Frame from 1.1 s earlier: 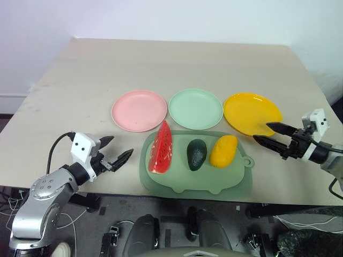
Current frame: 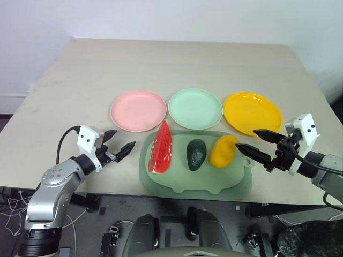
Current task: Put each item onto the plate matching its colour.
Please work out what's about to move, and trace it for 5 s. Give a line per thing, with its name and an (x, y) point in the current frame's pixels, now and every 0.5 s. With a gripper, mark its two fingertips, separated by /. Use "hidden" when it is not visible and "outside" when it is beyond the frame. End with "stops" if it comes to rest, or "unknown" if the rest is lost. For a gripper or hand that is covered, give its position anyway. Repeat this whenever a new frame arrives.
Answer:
yellow mango: (223, 151) (223, 151) (223, 151) (224, 149) (247, 128) (262, 116) (262, 118) (262, 118) hidden hidden (257, 118)
dark green avocado: (197, 154) (197, 154) (197, 154) (197, 154) (197, 154) (197, 154) (197, 154) (196, 154) (198, 143) (202, 123) (202, 112)
left gripper: (117, 130)/(136, 141) (123, 131)/(141, 142) (125, 132)/(143, 143) (121, 131)/(139, 142) (120, 131)/(138, 142) (118, 131)/(137, 142) (119, 130)/(139, 141) (120, 133)/(140, 144) (120, 136)/(139, 148) (120, 138)/(138, 150) (115, 135)/(136, 146)
right gripper: (235, 144)/(252, 131) (222, 144)/(242, 131) (212, 145)/(234, 132) (212, 147)/(231, 134) (235, 126)/(252, 115) (249, 105)/(267, 95) (215, 123)/(232, 112) (189, 146)/(205, 135) (189, 141)/(205, 131) (192, 123)/(208, 112) (190, 111)/(204, 102)

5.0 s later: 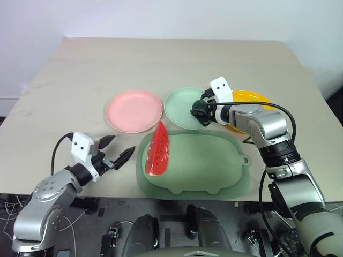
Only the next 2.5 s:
red watermelon slice: (158, 151) (158, 151) (159, 152) (158, 140) (152, 104) (141, 105)
left gripper: (115, 135)/(136, 146) (137, 126)/(157, 139) (150, 141)/(168, 154) (152, 133)/(166, 141) (144, 101)/(159, 105) (135, 100)/(153, 101)
right gripper: (190, 111)/(204, 102) (200, 89)/(220, 76) (198, 120)/(213, 98) (195, 145)/(206, 122) (192, 147)/(203, 125) (192, 148)/(203, 126)

